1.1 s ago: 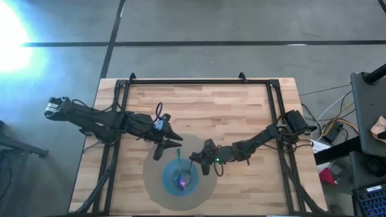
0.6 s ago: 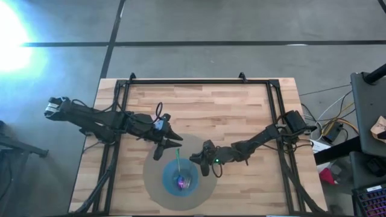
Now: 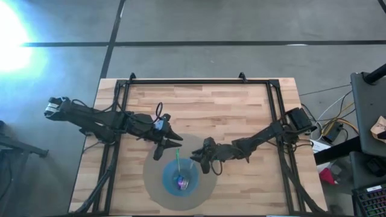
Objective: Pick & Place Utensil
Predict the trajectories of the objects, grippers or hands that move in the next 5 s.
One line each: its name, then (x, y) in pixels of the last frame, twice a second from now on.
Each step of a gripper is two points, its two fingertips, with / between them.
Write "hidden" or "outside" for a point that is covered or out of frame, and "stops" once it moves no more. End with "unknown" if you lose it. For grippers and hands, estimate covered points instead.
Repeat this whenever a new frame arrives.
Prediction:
robot's left gripper: (182, 140)/(182, 145) (180, 138)/(180, 143) (164, 126)/(164, 128) (150, 121)/(150, 121) (142, 126)/(142, 126) (139, 136)/(139, 136) (143, 142)/(143, 142) (144, 146)/(144, 146) (146, 145)/(146, 145) stops
robot's right gripper: (190, 157)/(191, 153) (193, 153)/(194, 148) (210, 139)/(210, 133) (234, 117)/(234, 117) (246, 120)/(246, 120) (250, 124)/(250, 124) (250, 130)/(250, 130) (246, 133)/(246, 133) stops

